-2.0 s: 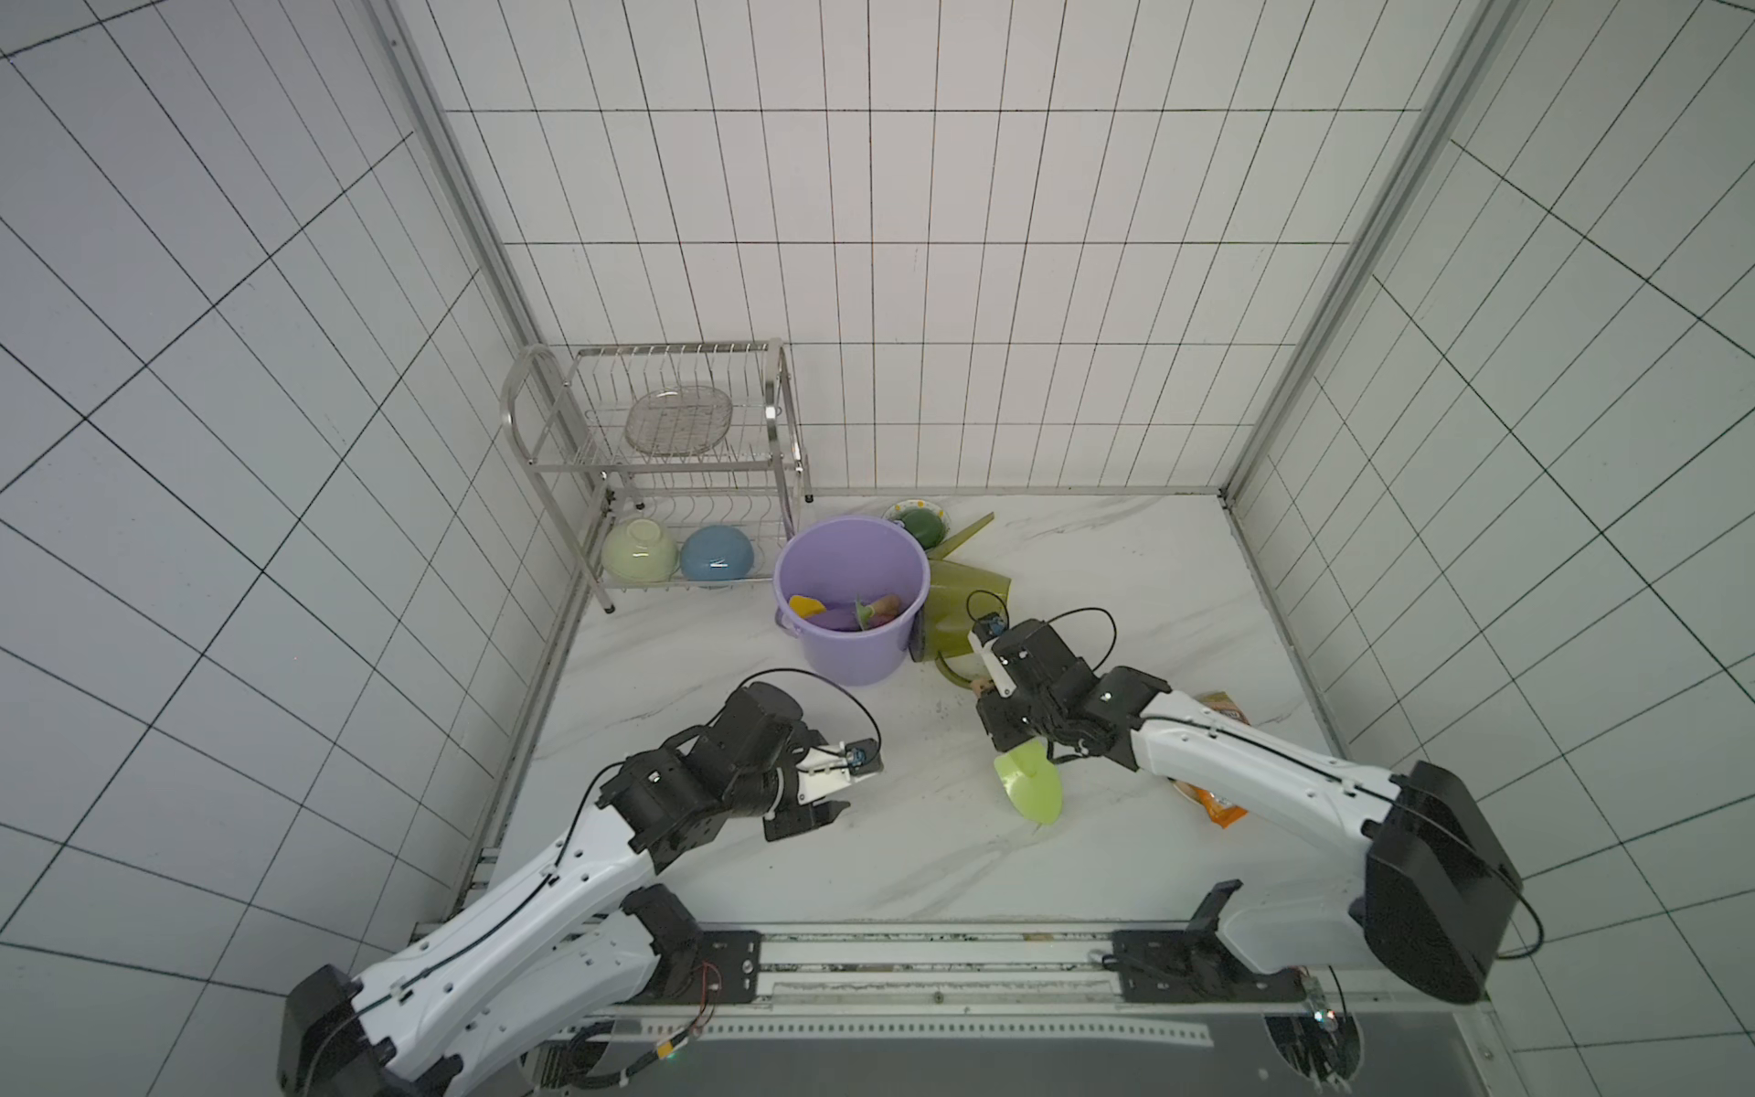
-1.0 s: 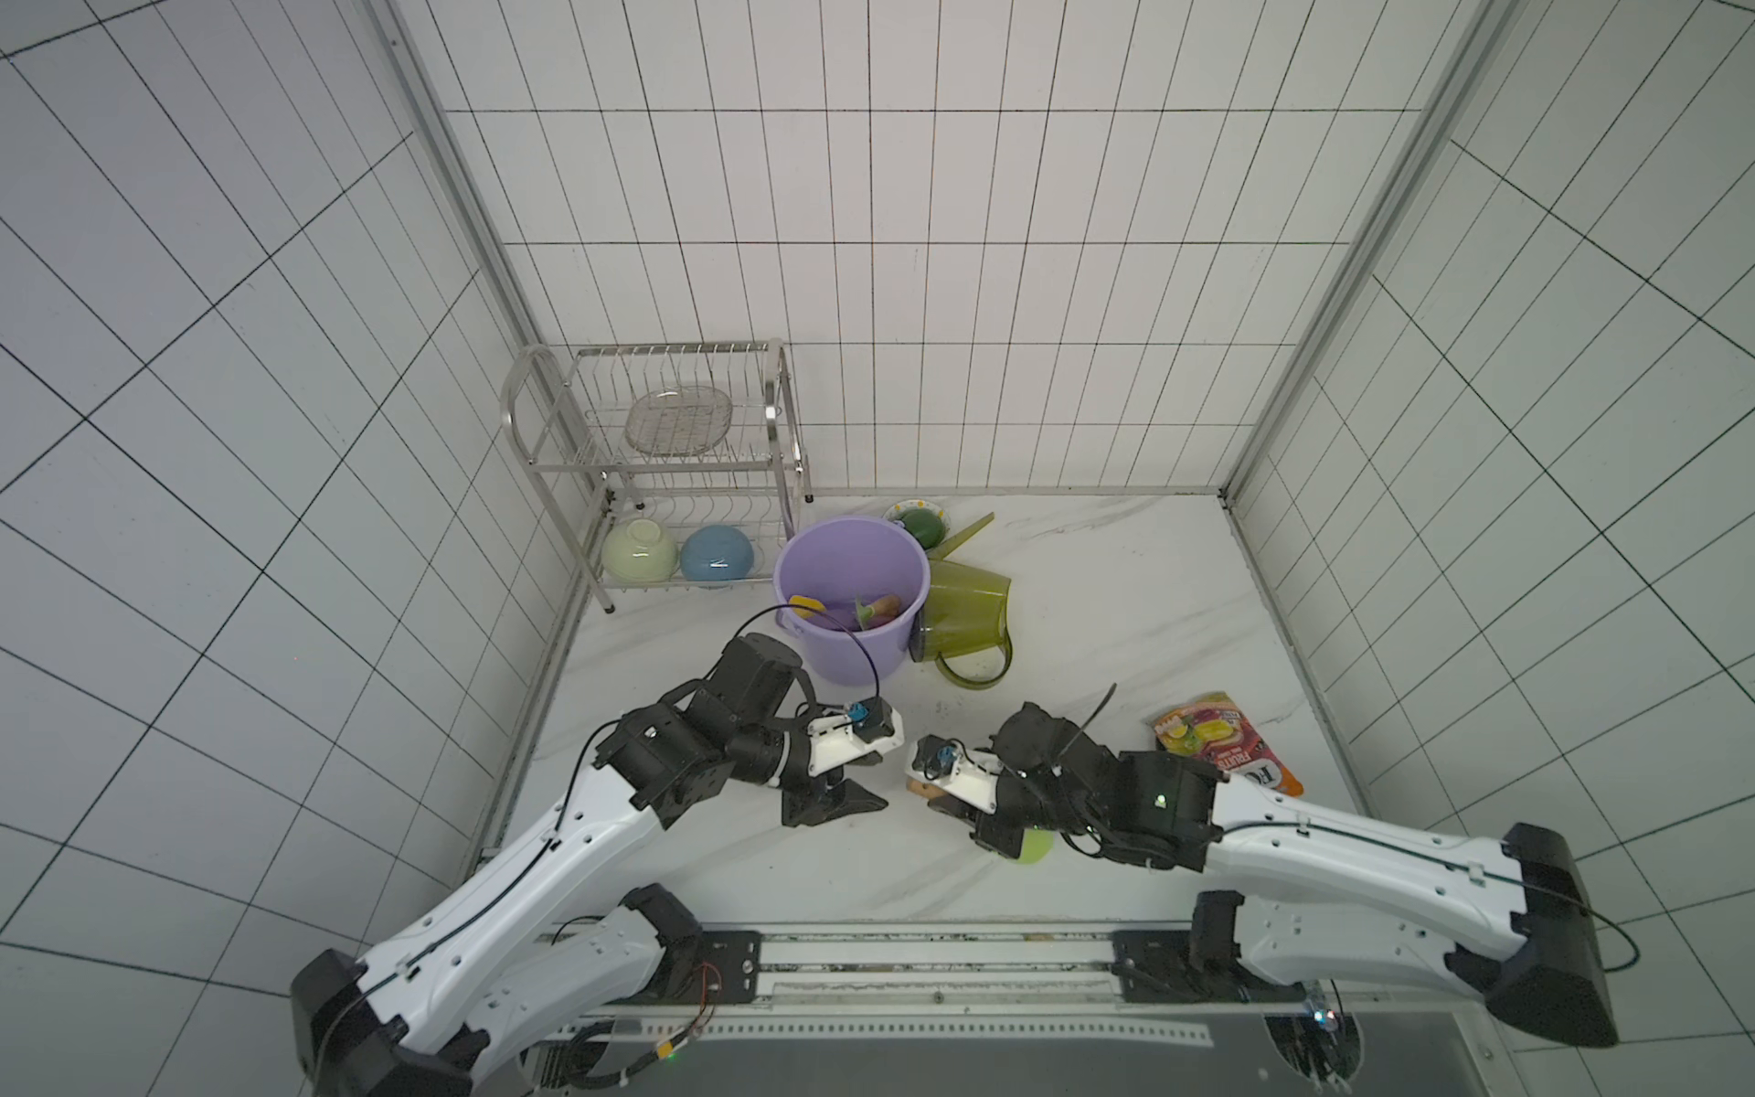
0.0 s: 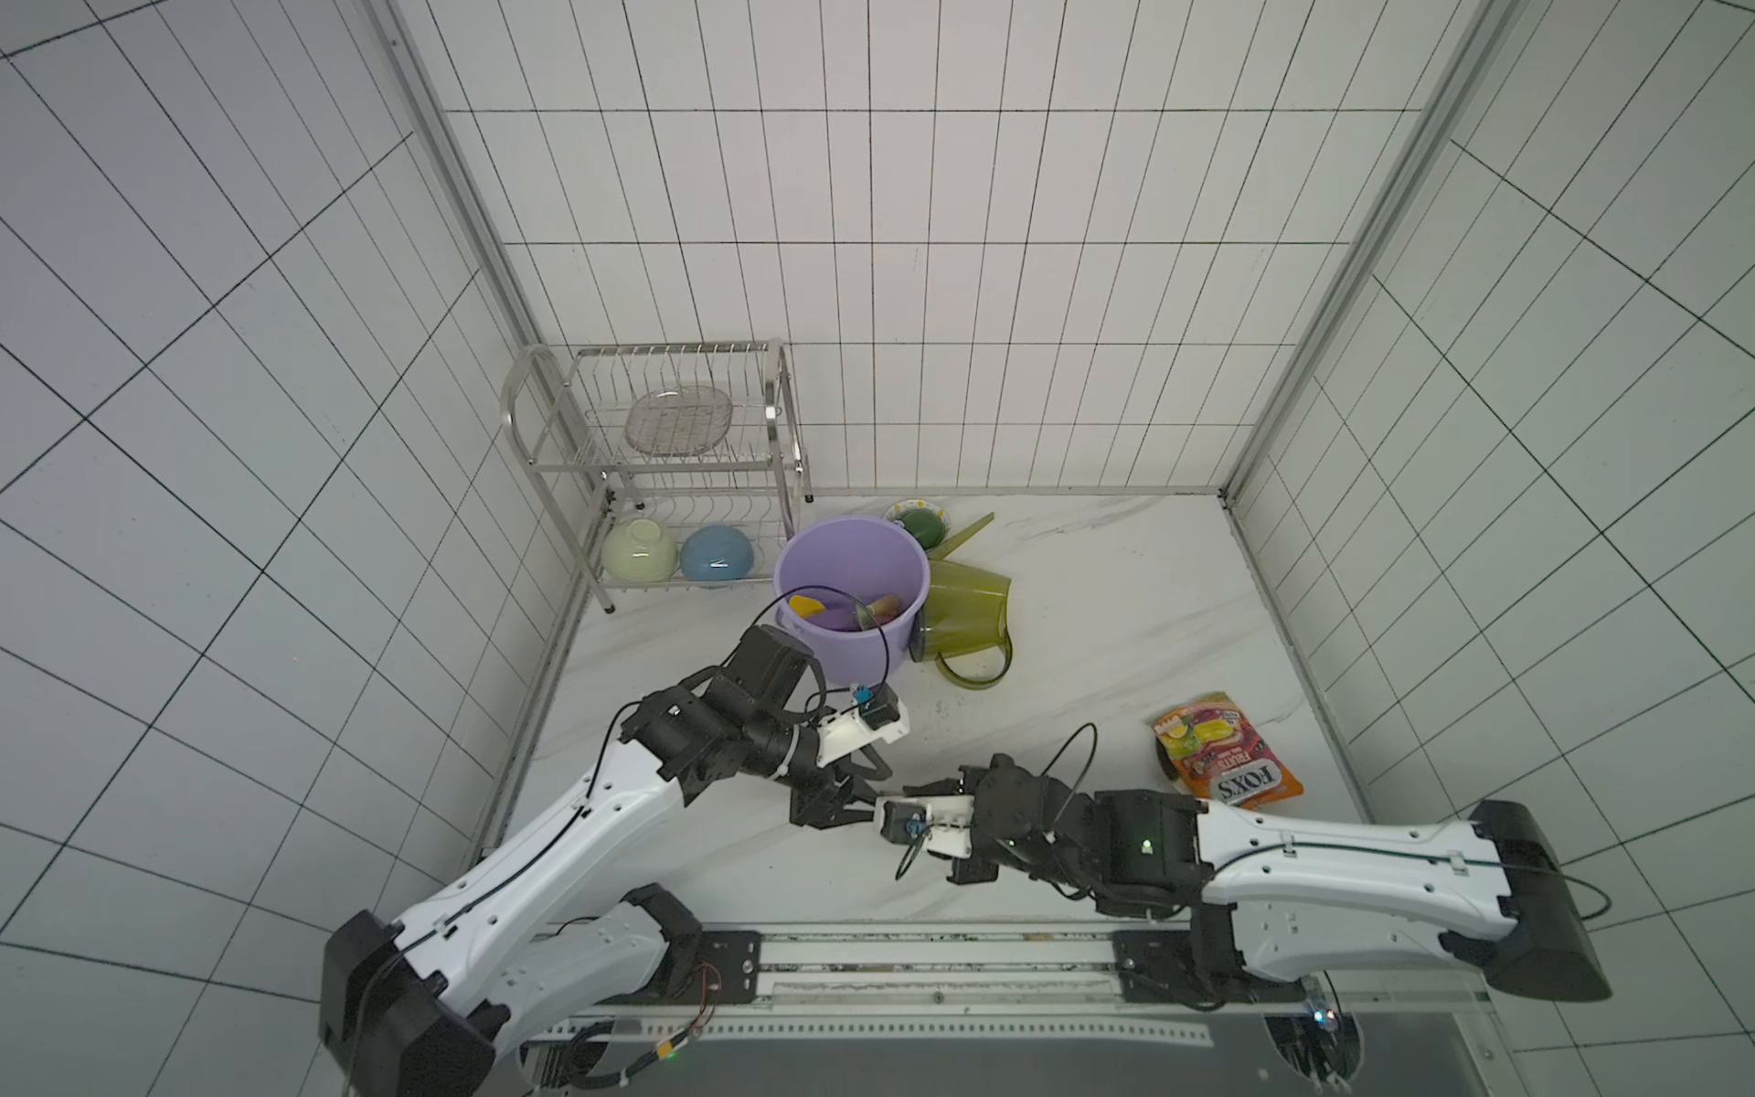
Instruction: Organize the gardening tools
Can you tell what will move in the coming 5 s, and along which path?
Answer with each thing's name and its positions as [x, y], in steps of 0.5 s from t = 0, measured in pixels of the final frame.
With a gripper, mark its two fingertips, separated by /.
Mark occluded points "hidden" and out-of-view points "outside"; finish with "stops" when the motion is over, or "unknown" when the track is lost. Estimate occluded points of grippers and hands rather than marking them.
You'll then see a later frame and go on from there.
green trowel with wooden handle: hidden [960, 804] [935, 770] [890, 697] [871, 669] [864, 664] [864, 665] [864, 658] [874, 633] [885, 575] [876, 560]
robot's left gripper: [889, 775]/[893, 813] [893, 786]/[895, 802] [879, 764]/[882, 779] [818, 700]/[821, 712] [790, 675]/[792, 685] [792, 683]/[793, 692] [792, 678]/[792, 689] [792, 682]/[793, 700] [787, 674]/[790, 729] [783, 681]/[788, 743] [765, 680]/[791, 734]
robot's right gripper: [904, 817]/[907, 795] [902, 807]/[906, 785] [896, 822]/[909, 768] [931, 725]/[962, 689] [930, 660]/[951, 666] [924, 633]/[926, 642] [915, 632]/[914, 637] [916, 627]/[916, 628] [922, 598]/[923, 598] [903, 535]/[905, 534] [861, 518]/[864, 516]

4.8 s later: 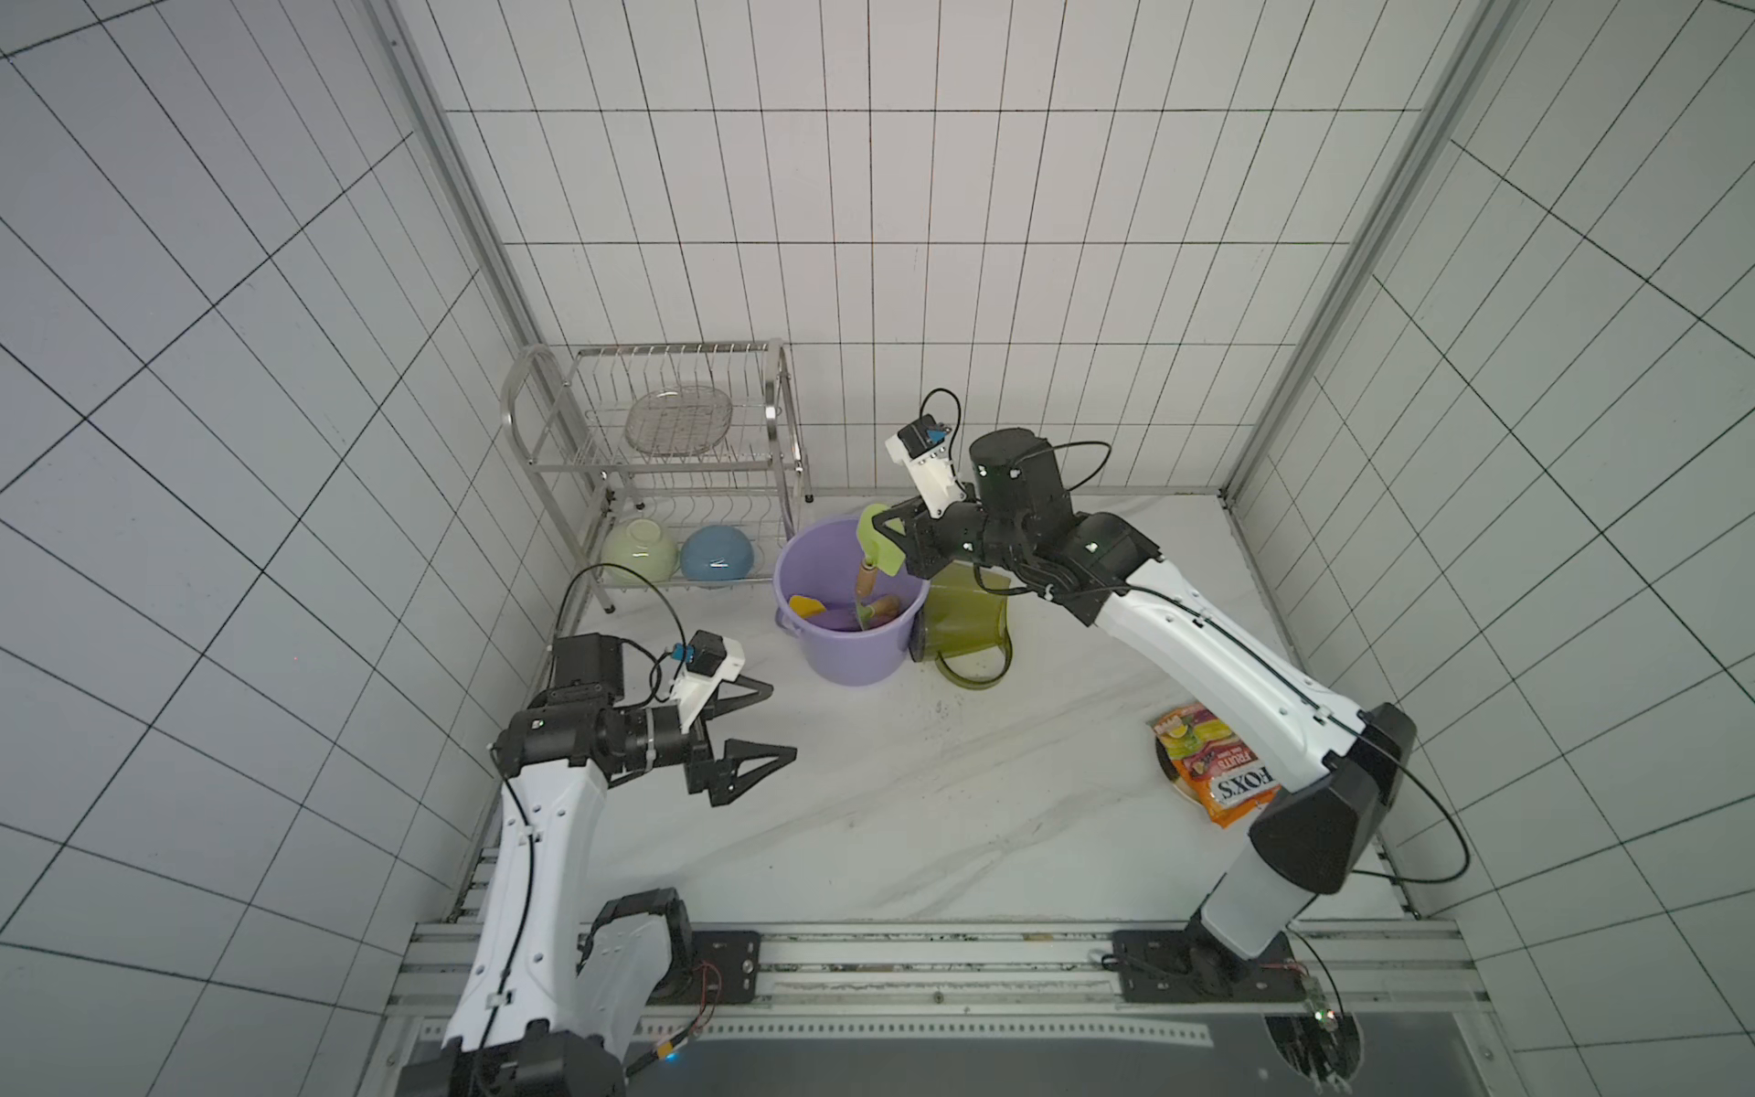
green trowel with wooden handle: [877, 551] [874, 579] [870, 600] [867, 608] [860, 609] stops
robot's right gripper: [876, 520]/[879, 518] [844, 529]/[846, 527] [837, 559]/[839, 557] [830, 579]/[851, 561] [882, 534]/[920, 517] [1006, 578]/[1035, 588] [1032, 590]/[1046, 614] [1012, 592]/[1019, 621] [983, 592]/[988, 616] [980, 585]/[982, 603] [991, 569]/[993, 576]

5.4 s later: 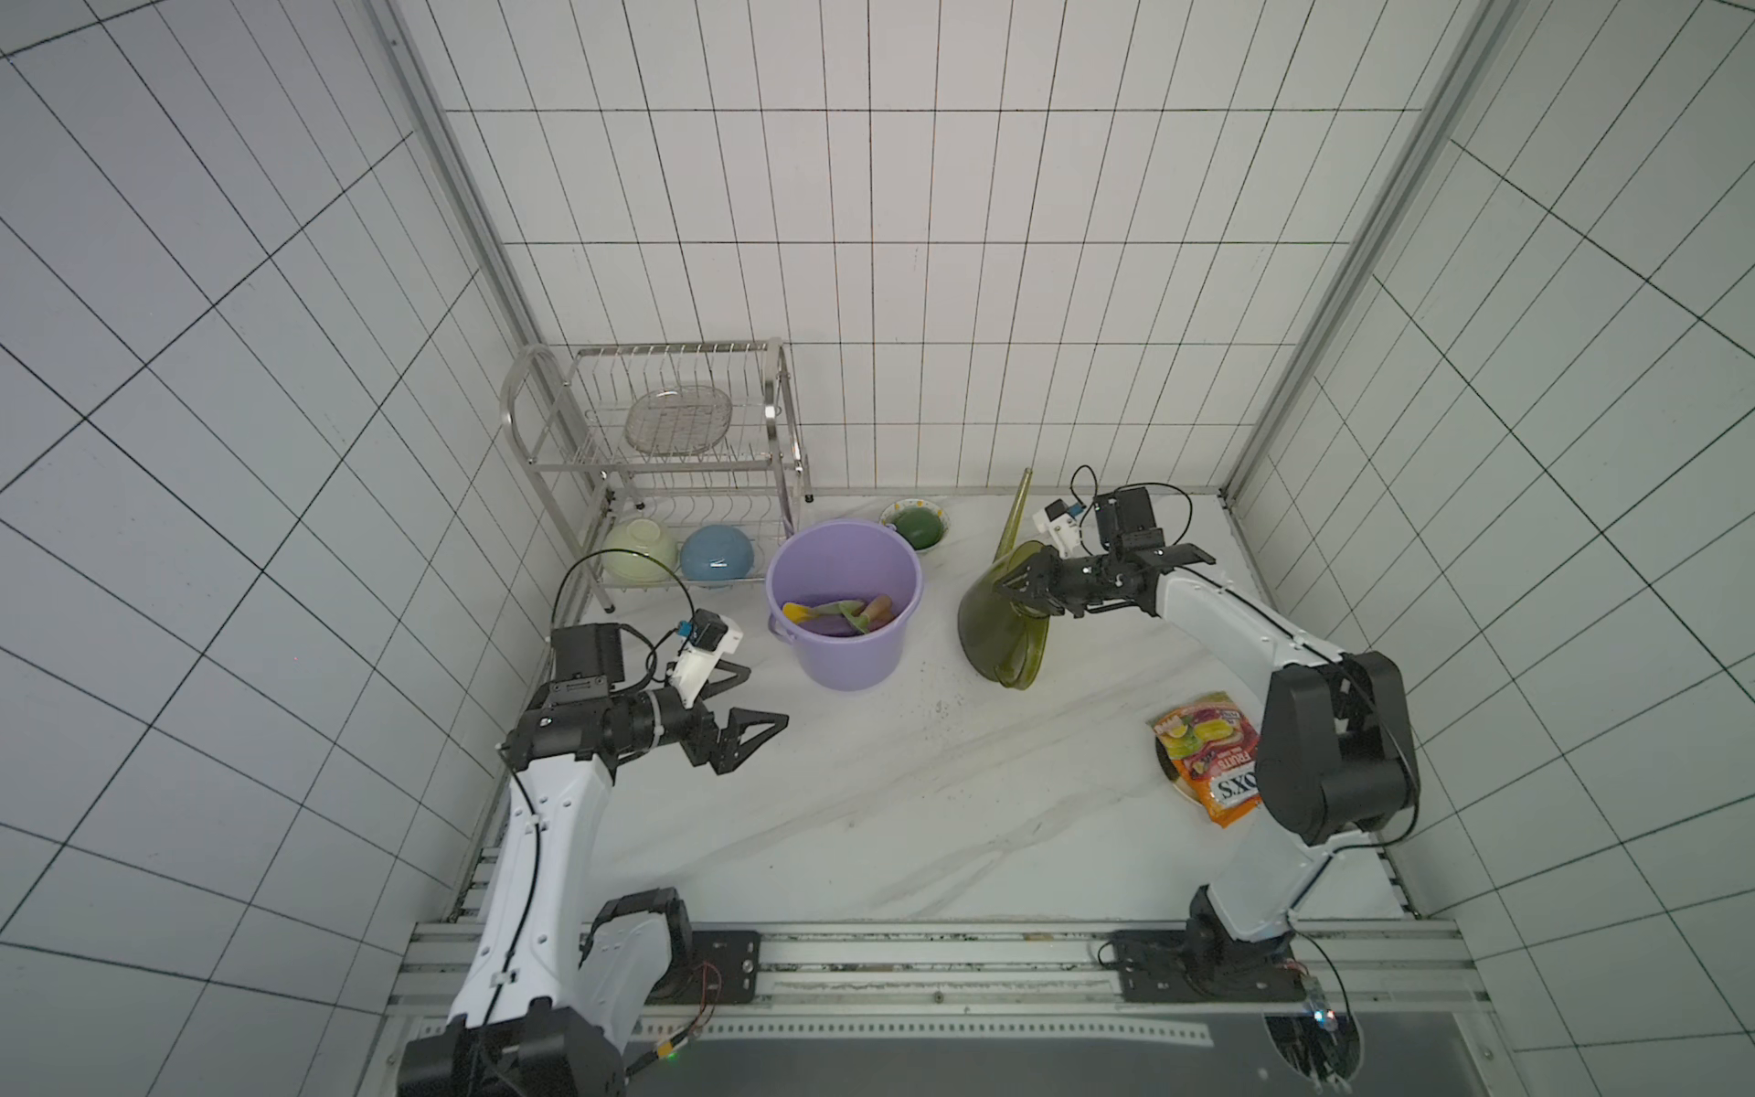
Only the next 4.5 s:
robot's left gripper: [749, 674]/[784, 719] [747, 674]/[784, 718] [747, 675]/[783, 720] [745, 678]/[783, 724] [744, 681]/[782, 726] [743, 682]/[781, 726] [722, 671]/[770, 705] [692, 667]/[752, 683] [674, 653]/[734, 652] [664, 639]/[726, 631]
robot's right gripper: [993, 588]/[1001, 593] [992, 618]/[1002, 616] [978, 620]/[985, 616] [969, 618]/[975, 614] [965, 616]/[977, 610] [961, 619]/[979, 608] [1029, 603]/[1067, 599] [1125, 653]/[1195, 665] [1147, 656]/[1216, 671] [1138, 627]/[1206, 634]

